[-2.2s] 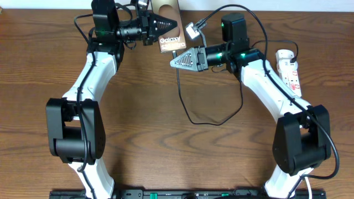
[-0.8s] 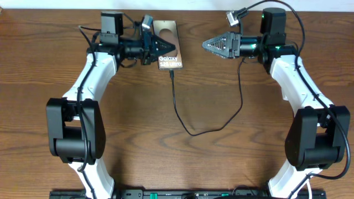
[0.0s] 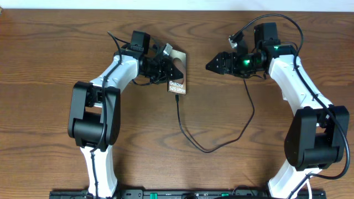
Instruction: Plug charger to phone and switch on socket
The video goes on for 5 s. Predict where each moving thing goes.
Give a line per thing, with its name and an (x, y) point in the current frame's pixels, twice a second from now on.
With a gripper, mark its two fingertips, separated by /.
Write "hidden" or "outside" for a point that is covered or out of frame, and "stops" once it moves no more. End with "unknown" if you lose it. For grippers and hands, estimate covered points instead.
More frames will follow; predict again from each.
Galaxy smartphone: (176, 72) (176, 76) (176, 80) (175, 83) (174, 83) stops
robot's left gripper: (182, 76)/(182, 76) (181, 82)/(182, 82) (179, 87)/(179, 87) (178, 87)/(179, 87) (176, 88)/(180, 87) (176, 89)/(180, 87) (171, 90)/(179, 87) (167, 89)/(176, 87) (163, 89)/(172, 87) (161, 88)/(173, 85) (132, 78)/(146, 74)

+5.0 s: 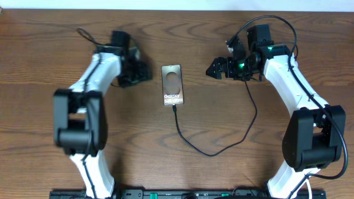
robot's left gripper: (135, 80)/(149, 76) (111, 53)/(127, 49) stops
robot's right gripper: (207, 73)/(227, 74) (228, 60)/(251, 61) (295, 62)/(319, 75) (307, 71)/(329, 87) (307, 77)/(326, 93) (305, 72)/(327, 83) (301, 73)/(323, 83) (299, 71)/(321, 80) (298, 71)/(320, 79) (297, 72)/(320, 80) (296, 73)/(317, 81)

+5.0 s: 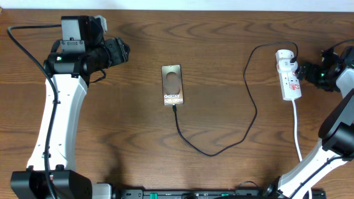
robot's right gripper: (296, 73)/(317, 81) (294, 74)/(315, 83) (299, 73)/(321, 83) (321, 59)/(353, 68) (298, 81)/(331, 89) (293, 94)/(322, 108) (292, 85)/(324, 94) (268, 98)/(302, 98) (262, 111)/(294, 111) (261, 113)/(292, 113) (261, 113)/(292, 113)

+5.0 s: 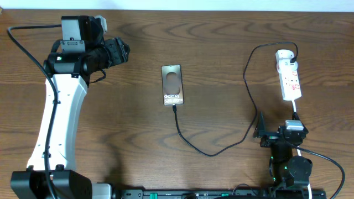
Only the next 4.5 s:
robot's left gripper: (110, 53)/(127, 49) (110, 53)/(127, 49) (101, 54)/(119, 49) (86, 55)/(106, 50) (85, 71)/(106, 68) (89, 102)/(110, 101) (88, 114)/(119, 113) stops

